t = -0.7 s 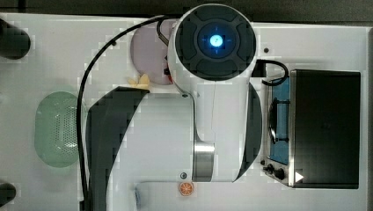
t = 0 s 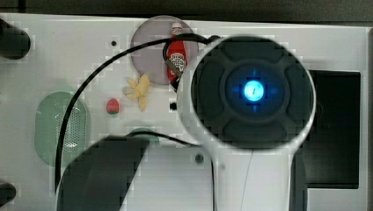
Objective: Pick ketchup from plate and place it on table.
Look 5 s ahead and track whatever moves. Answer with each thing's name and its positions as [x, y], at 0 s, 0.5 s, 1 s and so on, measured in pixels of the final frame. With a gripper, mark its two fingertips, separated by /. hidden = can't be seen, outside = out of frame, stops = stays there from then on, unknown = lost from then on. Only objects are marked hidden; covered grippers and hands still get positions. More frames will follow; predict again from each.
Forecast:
red ketchup bottle: [177, 55] hidden hidden hidden hidden [177, 55] [176, 53] [176, 46] hidden hidden [205, 94]
gripper: [220, 128]/[188, 95] [209, 97]/[180, 74] [201, 84]/[174, 72] [196, 61]/[169, 57] [191, 68]/[167, 64] [189, 72]/[166, 69] [185, 66]/[168, 64] [186, 63]/[169, 61] [190, 54]/[170, 51] [201, 71]/[178, 63] [214, 116]/[193, 107]

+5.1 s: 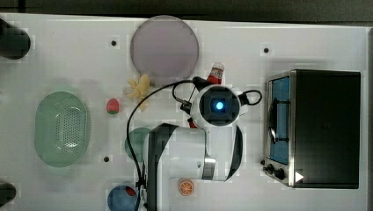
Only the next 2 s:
red ketchup bottle: [206, 100] [199, 113] stops
gripper: [213, 120]/[195, 111] [208, 130]/[187, 121] [210, 125]/[186, 113] [215, 107]/[186, 89] [220, 109]/[188, 81]

